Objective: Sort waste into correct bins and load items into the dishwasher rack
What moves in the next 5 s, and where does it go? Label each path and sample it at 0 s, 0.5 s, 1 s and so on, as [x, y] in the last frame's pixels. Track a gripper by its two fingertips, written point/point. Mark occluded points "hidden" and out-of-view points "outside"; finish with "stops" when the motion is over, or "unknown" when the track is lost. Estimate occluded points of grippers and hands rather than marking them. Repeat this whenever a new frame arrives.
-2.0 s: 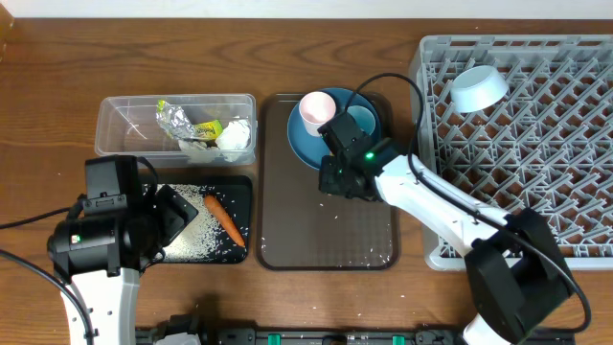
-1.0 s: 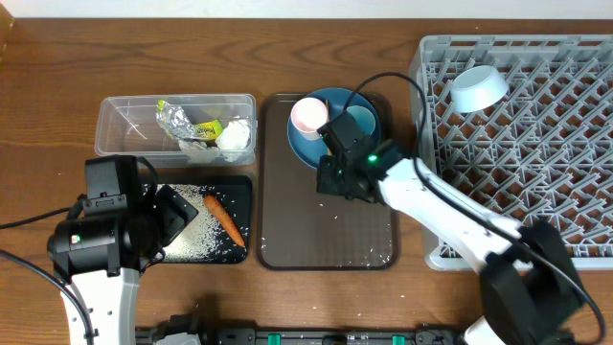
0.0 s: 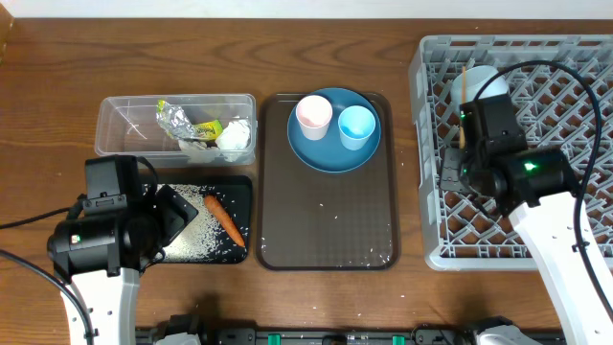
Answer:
wooden chopstick: [463, 108] [452, 121] hidden hidden hidden hidden hidden hidden hidden hidden hidden
pink cup: [314, 117] [314, 117] [314, 117] [314, 117] [314, 117] [314, 117] [314, 117] [314, 117] [306, 112] [311, 130] [319, 154]
robot's left gripper: [145, 248]/[184, 209] [145, 248]/[184, 209] [145, 248]/[184, 209] [145, 245]/[183, 206] [194, 197]/[223, 174] [276, 128]/[306, 118] [294, 117]/[321, 108] [297, 121]/[311, 117] [289, 115]/[290, 114] [271, 101]/[273, 101] [291, 154]/[291, 154]
robot's right gripper: [460, 171]/[460, 171] [458, 181]/[458, 181] [445, 182]/[473, 183] [453, 172]/[508, 180] [455, 173]/[510, 181] [455, 173]/[510, 181] [455, 173]/[510, 181] [455, 173]/[510, 181] [455, 173]/[510, 181] [455, 173]/[510, 181] [448, 180]/[502, 188]

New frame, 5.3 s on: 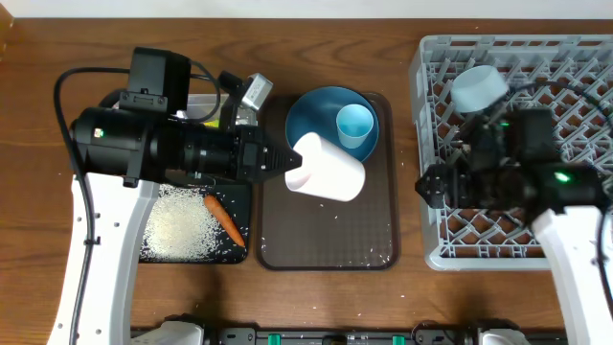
pink cup: [325, 168] [333, 174] [355, 193] [371, 216] [380, 230] [382, 225] [388, 214] [398, 223] [396, 219] [396, 208] [396, 197]
robot's left gripper: [300, 160]/[300, 160] [305, 163]/[306, 163] [328, 176]/[329, 176] [350, 198]/[350, 198] [361, 210]/[361, 211] [362, 204]/[363, 205] [368, 192]/[369, 193] [380, 204]/[380, 205] [373, 206]/[374, 207] [371, 203]/[372, 204] [344, 182]/[352, 186]
robot's right gripper: [417, 186]/[461, 187] [428, 201]/[451, 183] [414, 247]/[414, 197] [403, 274]/[395, 212] [404, 270]/[395, 219] [404, 272]/[395, 217] [404, 269]/[395, 215] [402, 259]/[396, 214] [400, 249]/[396, 209] [400, 233]/[397, 193] [400, 226]/[398, 189]

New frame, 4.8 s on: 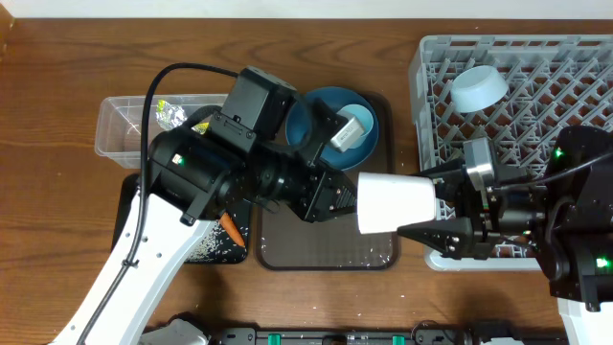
pink cup: [396, 202] [396, 189] [464, 185] [488, 173] [494, 171] [494, 171] [489, 175] [489, 175] [488, 176] [487, 177] [483, 183]
robot's left gripper: [362, 198]/[366, 202] [316, 162]/[332, 168] [285, 148]/[331, 162] stops
robot's right gripper: [399, 225]/[398, 187] [396, 207]/[404, 182] [453, 190]/[482, 193] [480, 168]/[512, 175] [483, 167]/[515, 174] [483, 164]/[513, 170] [478, 168]/[507, 174] [478, 168]/[507, 174] [478, 165]/[507, 171] [474, 166]/[511, 173] [471, 165]/[513, 174]

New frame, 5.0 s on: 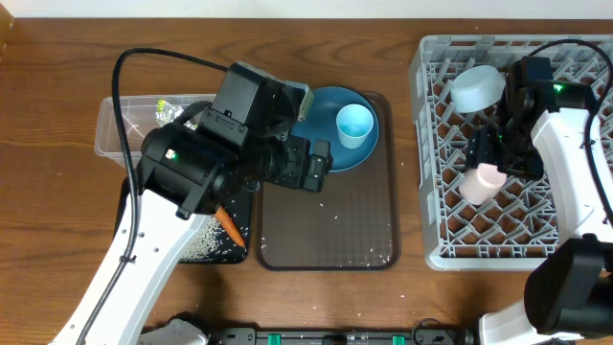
light blue cup: [354, 126] [354, 126] [354, 126] [354, 126] [354, 126] [354, 126] [354, 126] [354, 126] [357, 131] [344, 111] [365, 134]
robot's left gripper: [282, 147]/[332, 162] [283, 145]/[333, 160] [294, 115]/[344, 129] [325, 102]/[363, 107] [326, 127]/[352, 128] [335, 120]/[351, 120] [339, 120]/[347, 121] [335, 121]/[345, 122] [341, 126]/[343, 126] [323, 111]/[324, 111] [348, 132]/[348, 132]
robot's right gripper: [471, 165]/[513, 174] [452, 158]/[500, 170] [463, 157]/[518, 163] [466, 180]/[523, 186] [460, 184]/[514, 191] [459, 186]/[512, 193] [459, 186]/[512, 192] [459, 185]/[512, 192] [459, 185]/[512, 192] [447, 188]/[497, 188] [410, 225]/[419, 175]

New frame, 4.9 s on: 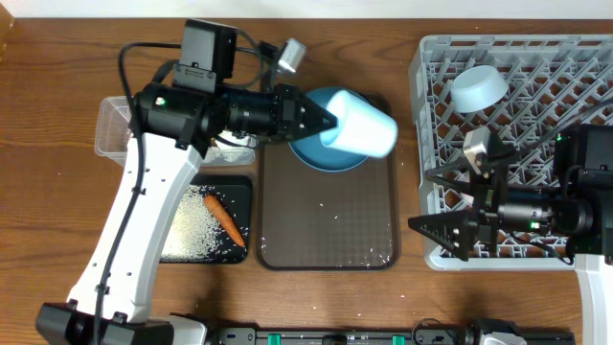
light blue cup: [358, 125] [393, 170] [400, 178] [398, 181] [397, 179] [397, 181] [403, 183] [403, 180] [406, 170] [417, 166] [466, 198]
robot's left gripper: [339, 124]/[340, 124] [375, 161]/[375, 161] [383, 167]/[383, 167] [383, 168]/[383, 168] [383, 168]/[383, 168] [378, 176]/[378, 176] [385, 177]/[385, 177] [386, 173]/[386, 173] [373, 184]/[376, 185] [330, 165]/[354, 171] [306, 155]/[348, 165]
robot's right gripper: [410, 222]/[424, 177] [409, 228]/[415, 170] [414, 225]/[413, 166] [410, 224]/[409, 173] [402, 221]/[403, 177] [401, 217]/[403, 172] [402, 218]/[403, 171] [401, 209]/[404, 174] [402, 192]/[406, 160] [409, 182]/[424, 167] [460, 206]/[490, 209]

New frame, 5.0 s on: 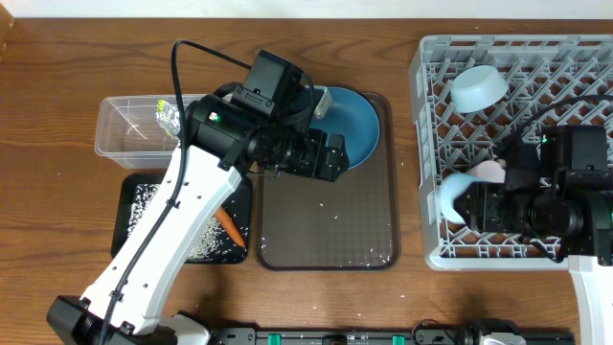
light blue cup: [466, 198] [496, 221] [487, 224] [481, 214] [476, 204] [472, 202] [469, 202] [469, 208] [468, 218] [466, 227] [463, 232]
robot's right gripper: [460, 206]/[490, 209] [486, 225]/[520, 231] [476, 226]/[508, 232] [468, 211]/[498, 217] [465, 209]/[495, 215] [461, 201]/[491, 207] [459, 205]/[488, 210] [459, 209]/[489, 214] [463, 222]/[493, 228] [458, 224]/[487, 230] [445, 224]/[495, 236]

